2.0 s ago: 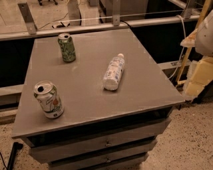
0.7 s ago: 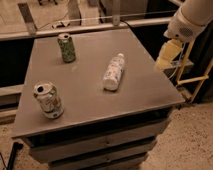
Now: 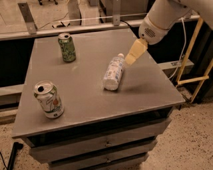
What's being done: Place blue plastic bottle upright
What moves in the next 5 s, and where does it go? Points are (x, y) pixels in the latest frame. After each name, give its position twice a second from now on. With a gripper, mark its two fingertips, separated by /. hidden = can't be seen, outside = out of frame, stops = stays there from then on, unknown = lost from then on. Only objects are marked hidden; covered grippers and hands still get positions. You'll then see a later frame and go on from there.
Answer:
clear plastic water bottle: (114, 72) (114, 72) (114, 72) (114, 72) (114, 72) (114, 72) (114, 72) (113, 72) (111, 72) (110, 71) (113, 65)
robot gripper with yellow fingers: (126, 66)/(141, 38) (110, 67)/(138, 47) (102, 68)/(134, 51) (97, 69)/(130, 54) (93, 69)/(130, 58) (92, 68)/(132, 61) (93, 67)/(134, 61) (100, 70)/(126, 66) (103, 71)/(121, 70) (100, 72)/(117, 67) (99, 66)/(116, 58)

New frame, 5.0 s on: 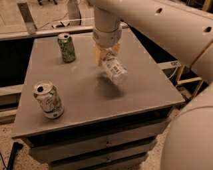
clear plastic water bottle: (113, 65) (112, 66) (111, 68) (111, 67) (117, 61) (127, 53) (129, 49) (129, 44) (134, 37) (141, 33) (149, 29)
robot gripper with yellow fingers: (99, 66)/(116, 58) (97, 67)/(111, 58) (95, 67)/(104, 59) (95, 67)/(104, 59) (102, 61)/(111, 53) (112, 52)/(120, 44) (114, 49)/(122, 41) (115, 44)/(123, 35) (120, 35)/(128, 25) (131, 29)/(138, 19) (141, 23)/(146, 15)

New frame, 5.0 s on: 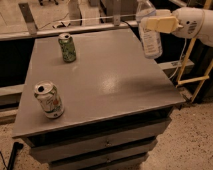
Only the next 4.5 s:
clear plastic water bottle: (149, 29) (147, 28) (144, 29) (139, 32) (138, 37) (138, 42) (138, 48) stops
robot gripper with yellow fingers: (141, 23)/(146, 15) (140, 23)/(145, 14) (138, 24)/(143, 15) (135, 30)/(141, 21) (135, 35)/(141, 27) (135, 41)/(141, 32) (135, 47)/(141, 38) (137, 49)/(142, 37) (141, 53)/(144, 31) (144, 55)/(144, 27)

